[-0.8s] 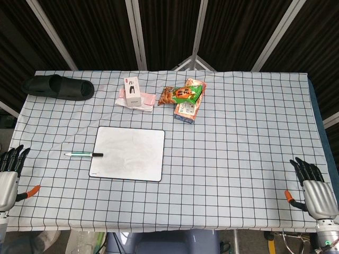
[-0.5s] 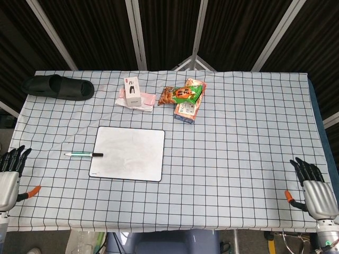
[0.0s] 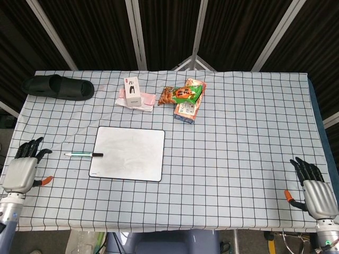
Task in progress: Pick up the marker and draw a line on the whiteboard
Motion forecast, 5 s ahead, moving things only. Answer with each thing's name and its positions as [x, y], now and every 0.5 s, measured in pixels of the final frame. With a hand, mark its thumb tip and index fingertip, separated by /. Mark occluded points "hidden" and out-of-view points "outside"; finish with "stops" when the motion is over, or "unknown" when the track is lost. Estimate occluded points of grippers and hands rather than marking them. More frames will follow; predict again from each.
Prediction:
green and white marker with black cap: [84, 155] [84, 155] [84, 155] [84, 155] [90, 150] [114, 143] [138, 145] [144, 148] [140, 147] [128, 140] [130, 143]
left robot hand: [52, 177]/[52, 152] [70, 165]/[70, 150] [82, 158]/[84, 149] [87, 158]/[88, 151] [94, 153]/[95, 148] [117, 146]/[117, 140] [139, 147]/[139, 142] [147, 150]/[146, 145] [143, 149]/[142, 144] [130, 142]/[130, 137] [132, 146]/[131, 140]

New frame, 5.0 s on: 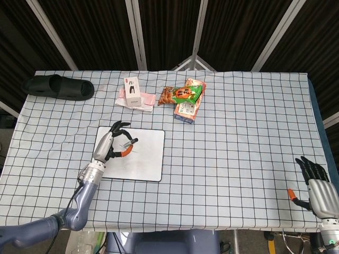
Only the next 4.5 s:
green and white marker with black cap: [130, 143] [135, 146] [135, 145] [135, 146] [134, 148] [128, 149] [114, 147] [87, 158] [78, 165] [84, 167]
left robot hand: [132, 146]/[131, 140] [137, 148]/[136, 142] [137, 147]/[136, 142] [137, 148]/[136, 143] [136, 150]/[135, 145] [130, 152]/[129, 146] [117, 150]/[117, 145] [94, 162]/[94, 156] [86, 166]/[85, 158] [89, 164]/[89, 144]

